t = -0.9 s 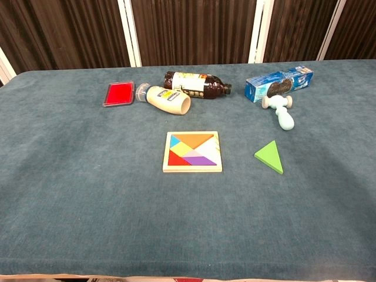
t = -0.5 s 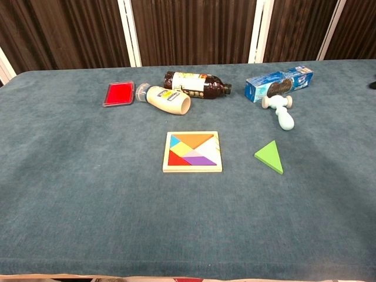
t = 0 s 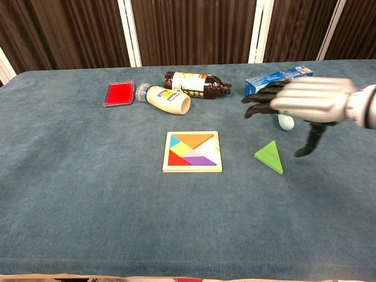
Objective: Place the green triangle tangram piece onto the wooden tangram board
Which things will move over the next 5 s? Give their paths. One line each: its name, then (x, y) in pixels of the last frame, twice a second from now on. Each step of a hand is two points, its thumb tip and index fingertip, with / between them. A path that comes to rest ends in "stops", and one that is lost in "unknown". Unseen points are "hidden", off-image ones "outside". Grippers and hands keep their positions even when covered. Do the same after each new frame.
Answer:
green triangle tangram piece: (270, 156) (270, 156) (270, 156) (268, 154) (249, 126) (211, 130) (206, 140) (204, 144) (205, 147) stops
five-fingered robot hand: (295, 155)/(246, 116) (290, 167)/(252, 145) (282, 164)/(259, 150) (278, 159)/(257, 147) (259, 133)/(239, 118) (219, 136)/(202, 121) (214, 144)/(197, 129) (212, 148)/(194, 133) (213, 152)/(195, 137) stops

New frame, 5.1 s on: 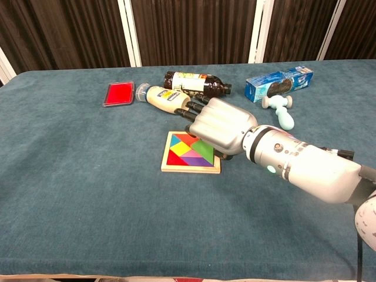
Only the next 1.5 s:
five-fingered robot hand: (215, 153)/(194, 137) (225, 145)/(203, 127) (227, 149)/(205, 132) (230, 154)/(206, 136)

